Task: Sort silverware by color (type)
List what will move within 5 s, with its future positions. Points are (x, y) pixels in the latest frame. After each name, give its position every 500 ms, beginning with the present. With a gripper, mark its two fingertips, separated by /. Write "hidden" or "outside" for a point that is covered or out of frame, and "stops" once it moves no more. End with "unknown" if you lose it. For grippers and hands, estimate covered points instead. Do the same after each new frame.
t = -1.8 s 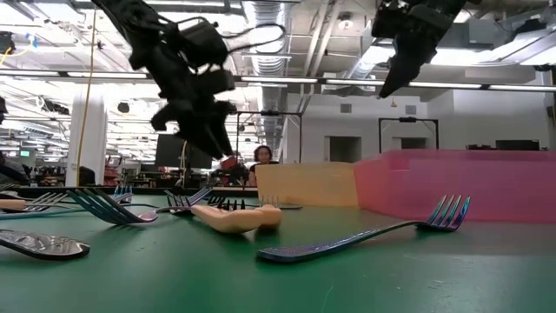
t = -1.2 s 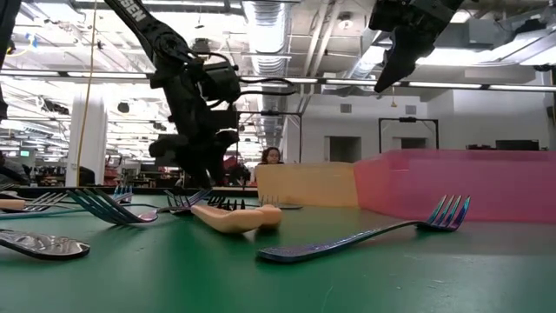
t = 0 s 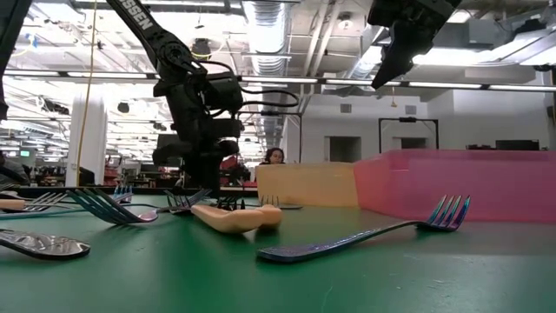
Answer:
slim silver fork: (211, 195) (205, 195) (205, 195) (205, 195) (205, 195) (202, 195) (215, 140) (231, 71) (247, 34) (258, 26) (266, 24)
robot's left gripper: (213, 198)/(213, 198) (228, 176)/(228, 176) (207, 185)/(204, 186) (206, 189)/(204, 190) (206, 194)/(203, 195) (201, 206)/(200, 206) (199, 188)/(199, 188) (237, 87)/(237, 87) (257, 18)/(257, 18) (260, 10)/(260, 10) (271, 14)/(271, 14)
robot's right gripper: (376, 78)/(373, 86) (376, 78)/(373, 86) (377, 79)/(373, 86) (377, 79)/(373, 86) (377, 79)/(373, 86) (376, 79)/(373, 86) (372, 75)/(368, 83) (335, 42)/(333, 49) (284, 14)/(287, 19) (273, 4)/(275, 10) outside/(276, 4)

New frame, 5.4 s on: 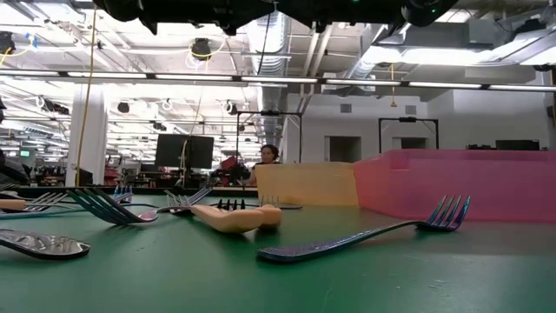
slim silver fork: (268, 23) (277, 24) (277, 29) (277, 33) (290, 50) (339, 80) (395, 120) (424, 154) hidden hidden hidden
robot's left gripper: (273, 6)/(273, 6) (280, 7)/(280, 7) (281, 11)/(281, 11) (280, 23)/(281, 20) (266, 64)/(271, 63) (257, 75)/(263, 75) (254, 82)/(261, 81) (252, 86)/(259, 86) stops
robot's right gripper: outside/(276, 5) outside/(275, 5) (274, 2)/(274, 3) (273, 8)/(274, 9) (277, 24)/(278, 25) (337, 80)/(338, 80) (390, 121)/(391, 121) (416, 155)/(418, 154) (429, 170)/(431, 170) (422, 191)/(423, 190) (421, 200)/(423, 199)

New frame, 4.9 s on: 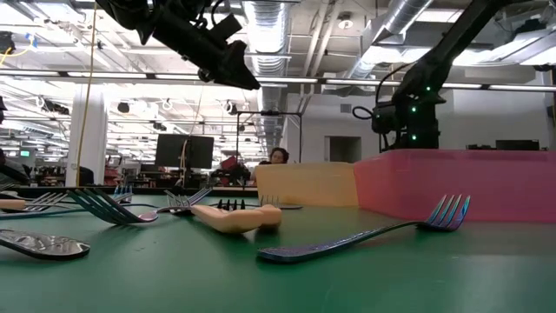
robot's left gripper: (252, 86)/(258, 86) (252, 87)/(258, 86) (254, 86)/(259, 86) (253, 87)/(259, 86) (252, 89)/(258, 89) (252, 90)/(257, 90) (233, 117)/(235, 116) (173, 149)/(171, 147) (159, 146)/(140, 147) (126, 175)/(99, 177) (144, 182)/(118, 186)
robot's right gripper: (422, 200)/(423, 199) (421, 200)/(423, 199) (419, 201)/(422, 200) (419, 201)/(422, 200) (411, 198)/(417, 196) (403, 180)/(412, 179) (388, 140)/(396, 141) (385, 139)/(392, 140) (382, 142)/(389, 144) stops

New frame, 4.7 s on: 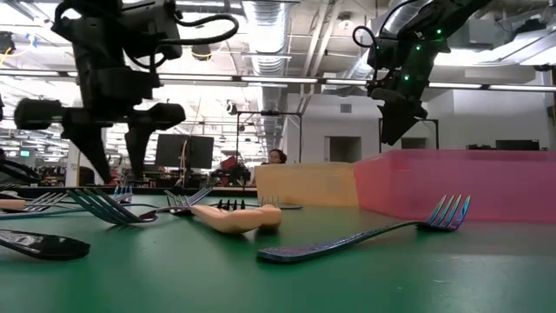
iridescent purple fork: (139, 203) (139, 203) (139, 203) (139, 203) (144, 199) (166, 180) (187, 162) (212, 112) (238, 52) (252, 26) (257, 36)
iridescent teal fork: (59, 210) (59, 210) (59, 210) (59, 210) (71, 208) (131, 194) (162, 200) (167, 202) stops
iridescent rainbow fork: (135, 212) (135, 212) (135, 212) (135, 212) (138, 212) (153, 214) stops
peach-handled fork: (217, 216) (217, 216) (217, 216) (217, 216) (219, 216) (230, 218) (235, 219) stops
robot's left gripper: (136, 179)/(110, 184) (149, 181)/(124, 186) (138, 193)/(111, 196) (132, 206)/(114, 208) (125, 207)/(125, 207) (148, 180)/(148, 180) (170, 163)/(170, 163) (238, 80)/(238, 80) (254, 16)/(254, 16) (257, 10)/(257, 10) (262, 23)/(262, 23)
robot's right gripper: (382, 142)/(389, 144) (382, 142)/(389, 144) (381, 142)/(388, 143) (381, 142)/(388, 143) (378, 141)/(385, 142) (377, 140)/(383, 142) (370, 137)/(376, 139) (338, 117)/(344, 120) (292, 50)/(294, 55) (275, 16)/(276, 23) (267, 5)/(269, 15)

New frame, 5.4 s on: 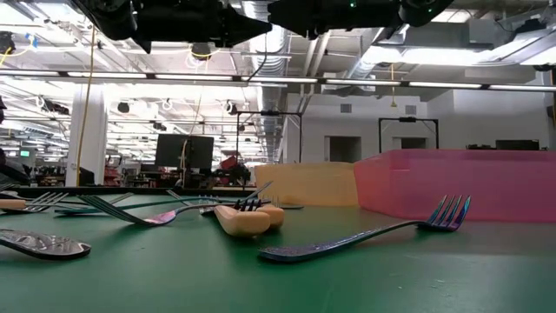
iridescent purple fork: (264, 42) (265, 39) (267, 43) (273, 47) (296, 49) (320, 52) (407, 85) (465, 121) (468, 157) hidden hidden
robot's left gripper: (270, 27)/(270, 27) (270, 21)/(270, 21) (271, 26)/(271, 26) (273, 31)/(273, 31) (272, 53)/(273, 51) (258, 70)/(260, 70) (252, 77)/(253, 77) stops
robot's right gripper: (268, 6)/(269, 17) (267, 7)/(268, 14) (268, 9)/(268, 12) (268, 14)/(268, 15) (270, 28)/(270, 30) (310, 41)/(310, 42) (384, 81)/(384, 83) (438, 123)/(437, 125) (446, 162)/(445, 163) (449, 190)/(448, 190) (431, 203)/(429, 203)

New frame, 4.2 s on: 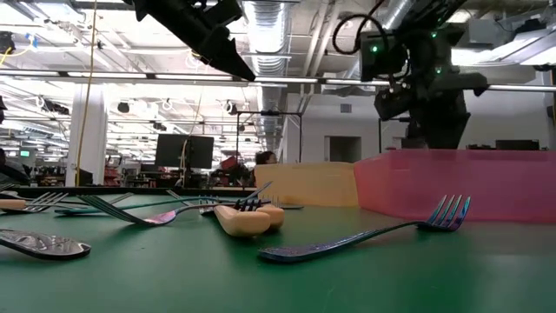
robot's left gripper: (252, 78)/(253, 78) (253, 76)/(255, 76) (253, 76)/(255, 76) (253, 76)/(254, 76) (252, 78)/(253, 78) (247, 82)/(246, 81) (182, 113)/(181, 108) (154, 108)/(148, 100) (127, 100)/(118, 91) (116, 93)/(109, 86) (141, 93)/(135, 90)
robot's right gripper: (446, 171)/(445, 172) (446, 199)/(444, 199) (425, 204)/(423, 204) (419, 205)/(417, 205) (421, 205)/(416, 205) (412, 182)/(408, 183) (393, 139)/(388, 143) (380, 132)/(376, 135) (365, 130)/(362, 134) (348, 123)/(344, 127) (318, 113)/(315, 117)

